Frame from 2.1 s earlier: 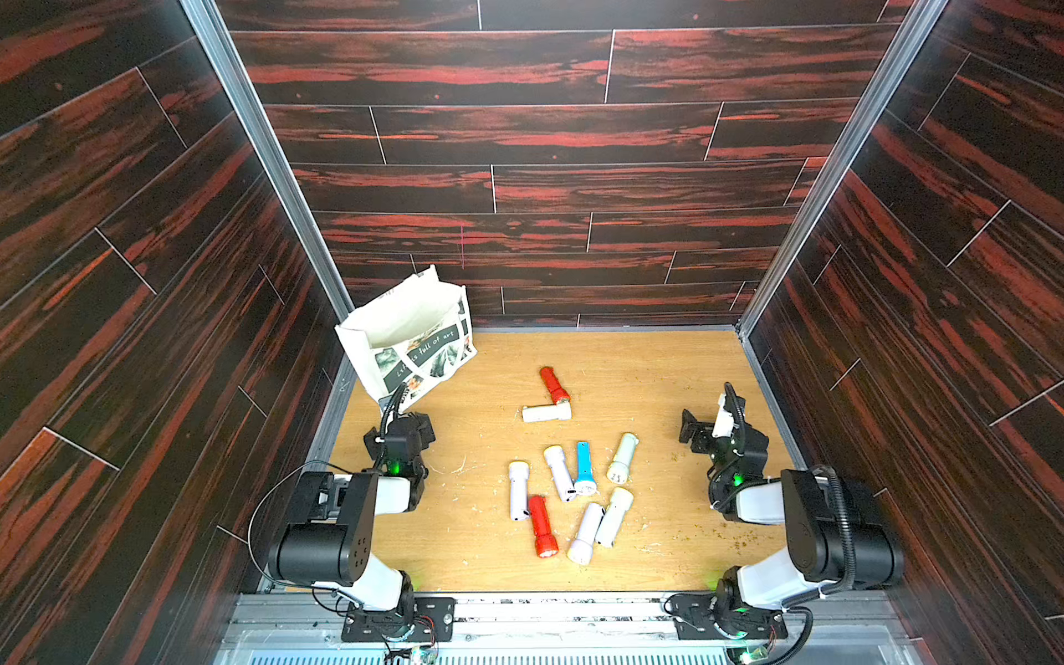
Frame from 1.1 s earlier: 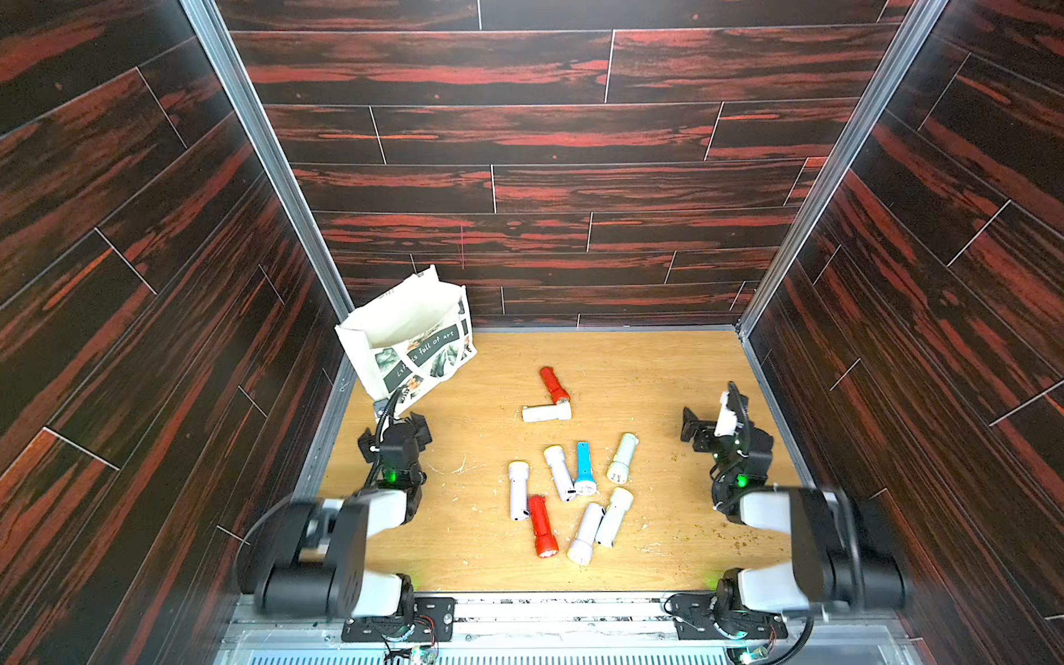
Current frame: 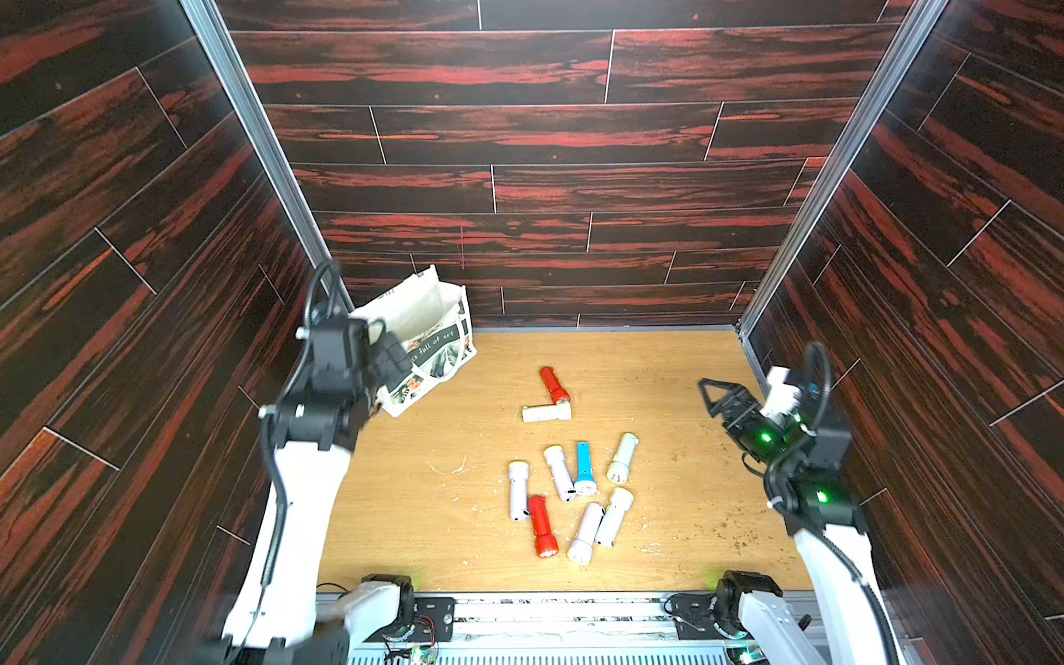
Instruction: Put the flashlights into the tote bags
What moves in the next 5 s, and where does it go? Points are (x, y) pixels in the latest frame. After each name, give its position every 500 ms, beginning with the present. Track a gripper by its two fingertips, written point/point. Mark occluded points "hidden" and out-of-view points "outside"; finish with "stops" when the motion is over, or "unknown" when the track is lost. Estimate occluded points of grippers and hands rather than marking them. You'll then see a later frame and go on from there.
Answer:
cream tote bag: (409, 339) (409, 339) (409, 339) (409, 339) (409, 337) (428, 349) (457, 369) (459, 385) stops
left gripper: (376, 332)/(407, 369) (411, 326)/(425, 349) (427, 327)/(443, 335) (438, 328)/(453, 330) (446, 329)/(455, 330) (469, 338)/(474, 338) (499, 349)/(504, 349) (503, 360)/(516, 360) (481, 344)/(500, 358) (434, 322)/(448, 353) (408, 326)/(424, 356)
right gripper: (700, 382)/(715, 414) (644, 397)/(677, 433) (608, 407)/(638, 439) (596, 412)/(625, 441) (602, 410)/(627, 441) (622, 404)/(640, 439) (647, 397)/(657, 436) (644, 401)/(655, 438) (606, 399)/(618, 429) (533, 377)/(546, 400) (489, 347)/(503, 367)

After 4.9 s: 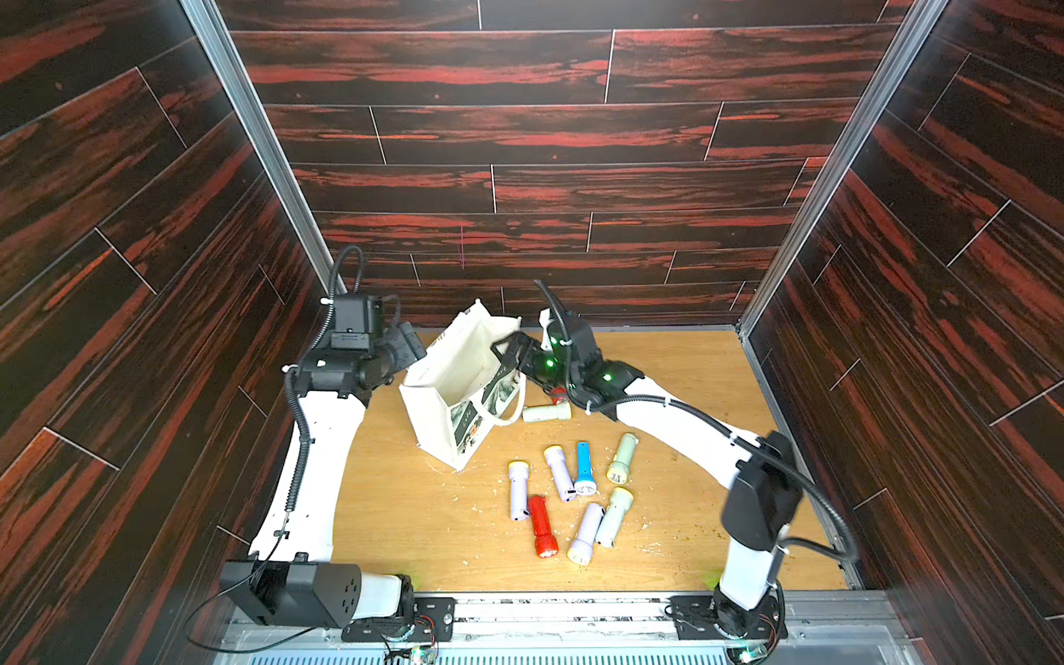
left gripper: (407, 326)/(424, 356) (408, 327)/(425, 356) (409, 328)/(426, 356) (412, 328)/(428, 356) (427, 329)/(440, 357) (425, 338)/(437, 365) (423, 345)/(434, 371) (426, 346)/(435, 372) (426, 346)/(434, 372) (429, 358)/(433, 369) (429, 362)/(430, 367)
right gripper: (492, 346)/(507, 367) (480, 349)/(493, 366) (481, 353)/(489, 366) (484, 363)/(488, 368) (487, 367)/(490, 372) (489, 375)/(492, 380) (494, 378)/(498, 382) (499, 385)/(507, 392) (525, 404)/(539, 424) (543, 436)/(553, 460) (549, 459)/(568, 472)

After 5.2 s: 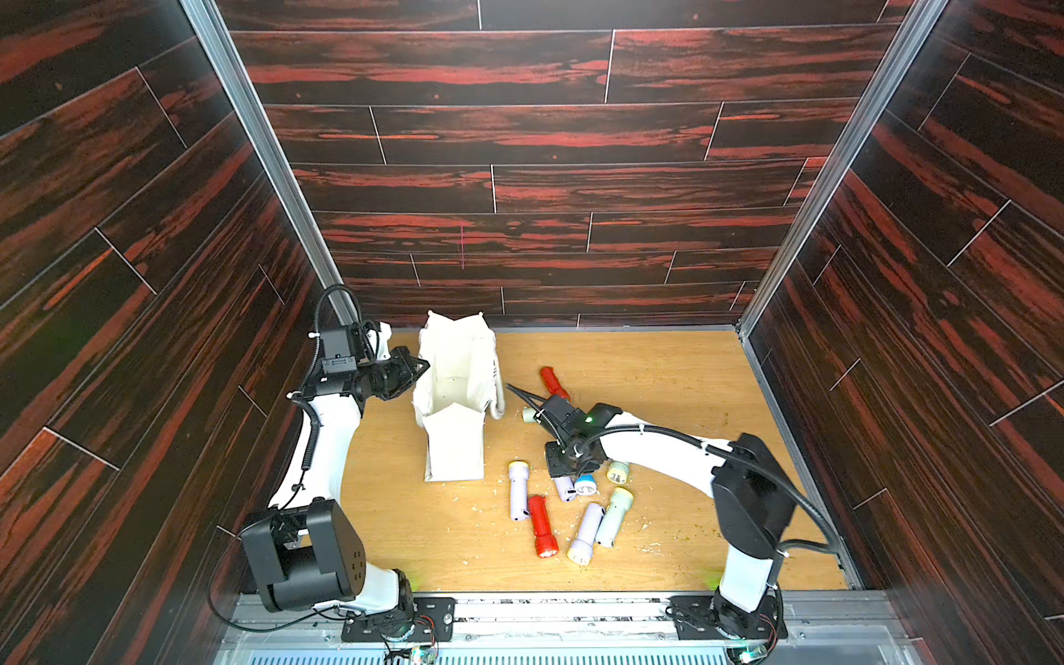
cream tote bag: (455, 394) (455, 394) (456, 394) (458, 394) (473, 397) (477, 397) (470, 397) (469, 401) (471, 405) stops
lavender flashlight: (560, 472) (560, 472) (561, 471) (562, 446) (549, 371) (505, 360) (494, 397) (485, 408) (479, 409) hidden hidden
left gripper: (427, 362)/(429, 367) (427, 362)/(429, 367) (428, 362)/(430, 367) (430, 362)/(432, 367) (451, 364)/(452, 369) stops
right gripper: (549, 465)/(574, 470) (548, 472)/(573, 470) (551, 472)/(571, 468) (554, 443)/(572, 451) (541, 369)/(557, 385) (493, 359)/(511, 371) (481, 395)/(502, 403) (472, 408)/(494, 414) (469, 412)/(492, 417) (475, 414)/(499, 421) (470, 406)/(498, 415)

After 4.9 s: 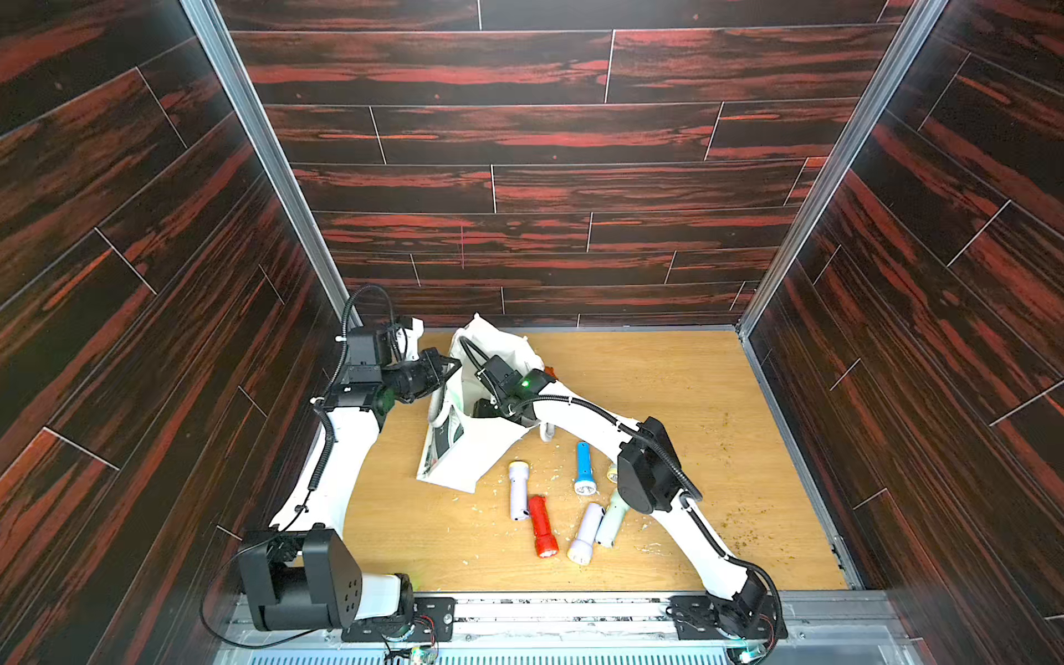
cream tote bag: (477, 407) (476, 405) (466, 404) (457, 405) (455, 406) (454, 407) (455, 407) (457, 406) (468, 401) (482, 399) (483, 406)
pale green flashlight: (622, 459) (622, 459) (622, 459) (622, 459) (622, 459) (623, 459) (625, 455) (628, 446) (608, 401) (554, 369) (514, 386)
left gripper: (459, 361)/(460, 366) (455, 365)/(456, 370) (435, 372)/(437, 377) (424, 381)/(427, 384) (422, 385)/(425, 388) (421, 389)/(424, 392) (422, 389)/(425, 392) (425, 383)/(428, 387) (437, 370)/(439, 375) (462, 365)/(464, 370) (473, 368)/(475, 373)
right gripper: (472, 412)/(502, 421) (461, 382)/(481, 393) (531, 400)/(546, 415) (605, 451)/(629, 470) (616, 461)/(642, 478) (613, 458)/(638, 472) (613, 453)/(636, 465) (618, 444)/(639, 456) (598, 402)/(617, 417) (542, 371)/(561, 385) (501, 388)/(522, 398)

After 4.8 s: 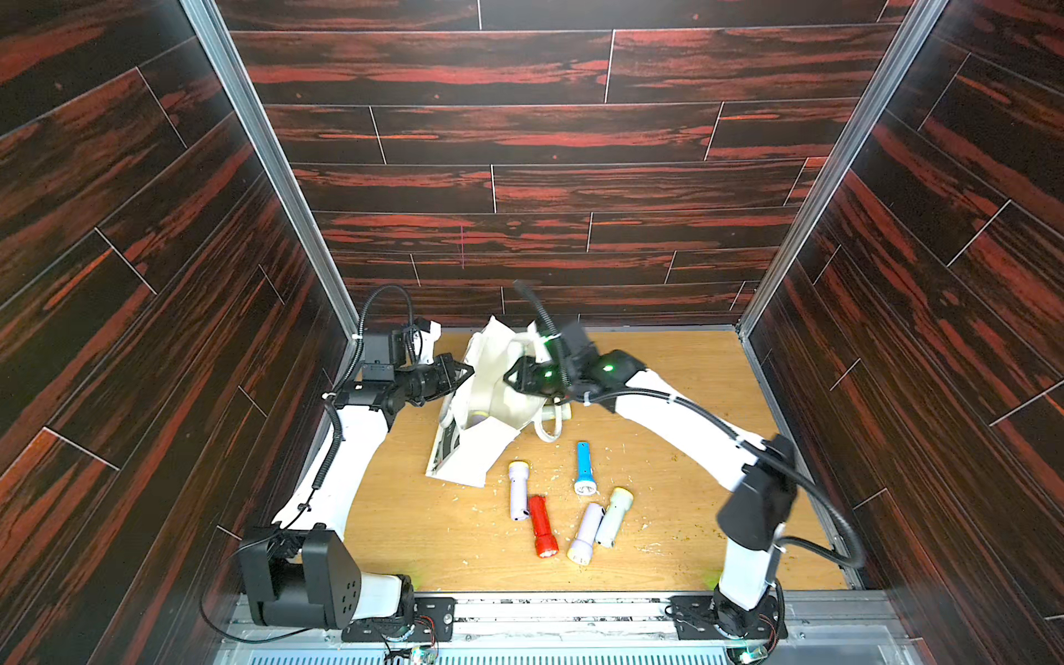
cream tote bag: (485, 402) (479, 412) (470, 415) (461, 417) (459, 417) (456, 413) (447, 410) (439, 407) stops
pale green flashlight: (517, 376) (509, 401) (501, 407) (494, 414) (489, 417) (478, 421) (464, 421) hidden hidden hidden hidden
left gripper: (472, 367)/(474, 372) (476, 369)/(477, 374) (474, 370)/(476, 375) (472, 371)/(474, 376) (471, 371)/(472, 376) (452, 379)/(455, 382) (431, 378)/(434, 382) (417, 382)/(421, 384) stops
right gripper: (504, 377)/(524, 389) (497, 404)/(519, 411) (490, 412)/(513, 417) (483, 419)/(507, 423) (477, 407)/(507, 413) (497, 393)/(516, 409) (523, 429)/(536, 449) (521, 462)/(540, 475) (505, 480)/(534, 484) (504, 489)/(534, 489) (506, 490)/(531, 490)

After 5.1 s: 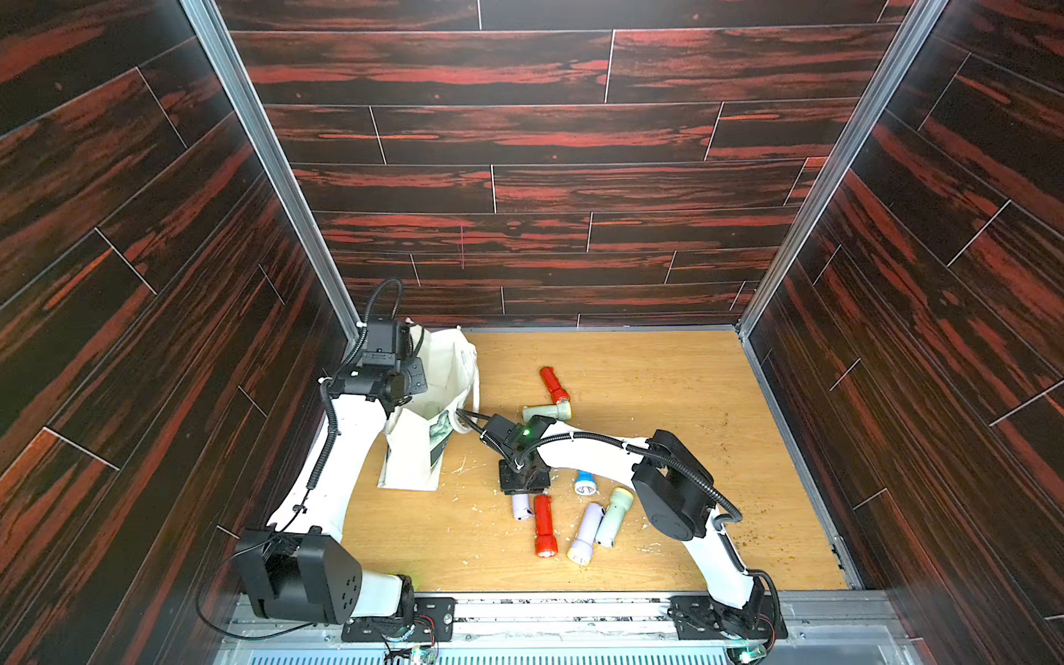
cream tote bag: (431, 406) (441, 406) (455, 406) (467, 409) (479, 414) (484, 416) (484, 417) (484, 417) (478, 411) (468, 408) (467, 409)
lavender flashlight: (519, 490) (527, 452) (539, 415) (535, 399) (519, 397) (507, 411) (510, 417) (498, 419) (492, 416) (484, 409) (482, 409)
left gripper: (411, 386)/(416, 387) (430, 380)/(433, 383) (451, 373)/(454, 378) (467, 371)/(468, 376) (477, 371)/(479, 376) (477, 371)/(479, 376) (477, 371)/(479, 376) (476, 372)/(477, 377) (457, 377)/(459, 382) (440, 387)/(443, 390) (440, 397)/(445, 398)
right gripper: (507, 490)/(530, 490) (518, 450)/(535, 463) (531, 413)/(546, 430) (525, 397)/(542, 412) (505, 394)/(525, 406) (495, 412)/(517, 417) (497, 419)/(522, 424) (488, 400)/(517, 408) (518, 382)/(533, 401) (595, 466)/(621, 485) (606, 506)/(635, 523)

